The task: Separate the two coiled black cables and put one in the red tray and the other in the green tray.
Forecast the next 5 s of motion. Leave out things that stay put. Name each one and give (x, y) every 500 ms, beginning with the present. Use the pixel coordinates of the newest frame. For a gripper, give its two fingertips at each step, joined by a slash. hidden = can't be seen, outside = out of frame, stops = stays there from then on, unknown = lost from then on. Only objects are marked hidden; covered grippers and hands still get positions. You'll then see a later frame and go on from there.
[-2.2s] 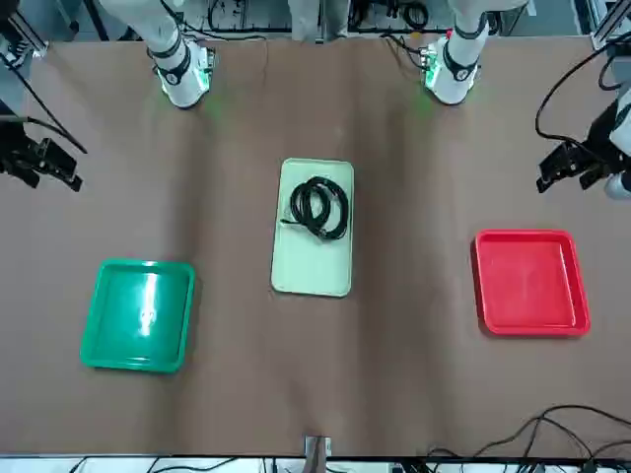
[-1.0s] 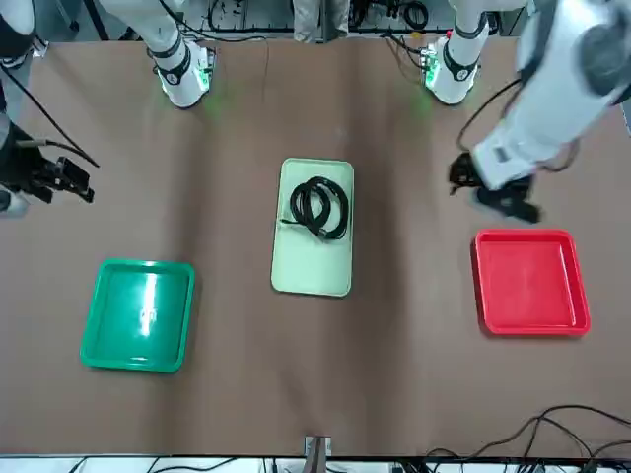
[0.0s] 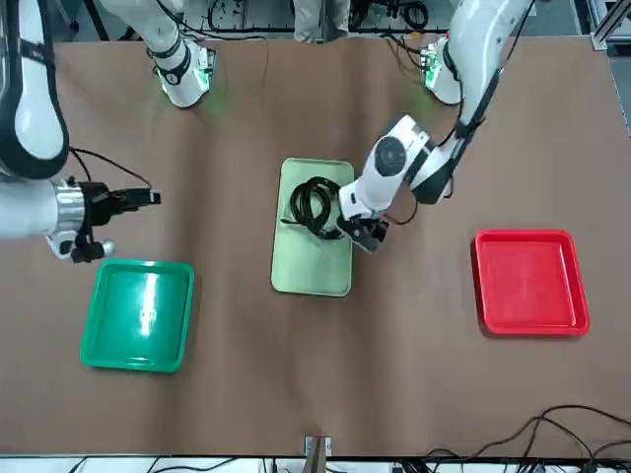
small coiled black cable: (310, 206) (310, 206) (310, 206) (310, 206) (308, 211) (306, 219) (303, 224) (293, 201) (282, 191) (273, 198) (269, 199)
large coiled black cable: (324, 208) (324, 208) (324, 208) (324, 208) (322, 212) (320, 218) (318, 217) (312, 193) (301, 184) (292, 189) (287, 190)
left gripper: (159, 195)/(159, 201) (160, 203)/(161, 208) (161, 205)/(162, 210) (162, 205)/(162, 210) (169, 199)/(170, 204) (183, 193)/(185, 199) (212, 192)/(211, 201) (226, 196)/(223, 212) (242, 194)/(242, 212) (243, 185)/(247, 201) (247, 183)/(253, 196)
right gripper: (338, 223)/(341, 232) (320, 226)/(329, 236) (317, 226)/(327, 236) (319, 229)/(325, 235) (319, 233)/(324, 238) (318, 237)/(323, 243) (317, 234)/(321, 239) (312, 212)/(316, 218) (303, 206)/(307, 212) (295, 212)/(299, 219) (292, 215)/(296, 221)

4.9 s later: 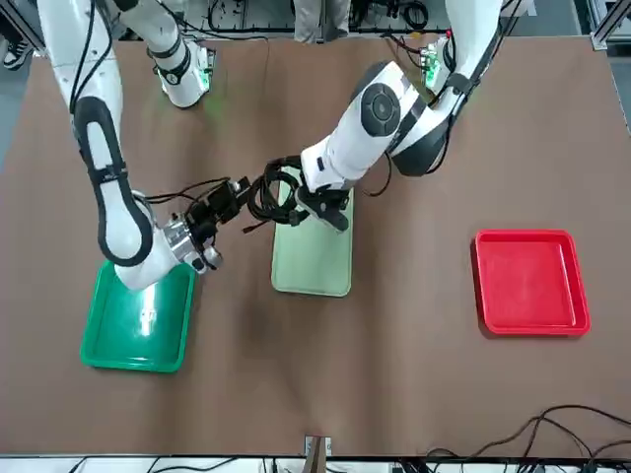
small coiled black cable: (269, 199) (268, 198) (259, 202) (244, 209) (217, 227) (182, 253) (154, 282) (142, 295) (146, 306) stops
large coiled black cable: (288, 190) (286, 189) (287, 189) (290, 191) (323, 213) (374, 248) (448, 272) (520, 274) (536, 275) (528, 284) (528, 284)
left gripper: (246, 181)/(252, 196) (251, 188)/(254, 195) (243, 194)/(245, 199) (227, 201)/(229, 206) (200, 218)/(201, 223) (165, 241)/(166, 246) (136, 267)/(136, 272) (125, 279)/(125, 284) (125, 288)/(118, 296) (88, 283)/(71, 296) (48, 264)/(34, 275)
right gripper: (292, 215)/(296, 221) (291, 215)/(295, 221) (293, 215)/(297, 221) (296, 216)/(300, 222) (334, 226)/(337, 232) (393, 240)/(395, 247) (474, 261)/(474, 267) (552, 265)/(552, 271) (572, 264)/(571, 274) (573, 265)/(569, 282) (573, 249)/(568, 267)

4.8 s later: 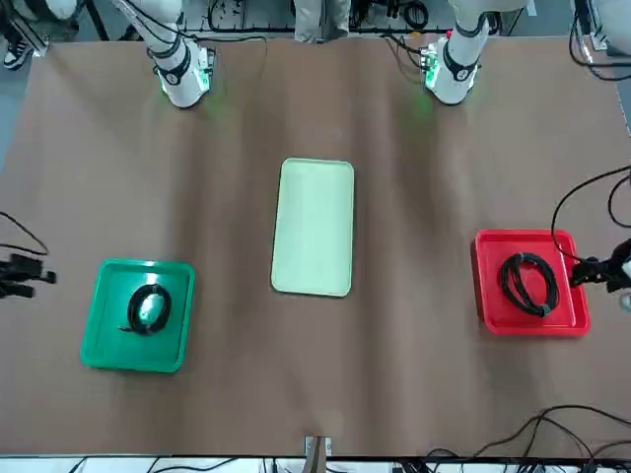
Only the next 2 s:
left gripper: (54, 278)/(33, 292) (39, 242)/(36, 249) (52, 204)/(48, 212) (59, 192)/(55, 200) (62, 184)/(58, 193)
right gripper: (578, 265)/(571, 284) (565, 224)/(563, 242) (560, 166)/(558, 188) (551, 163)/(549, 185) (549, 164)/(547, 186)

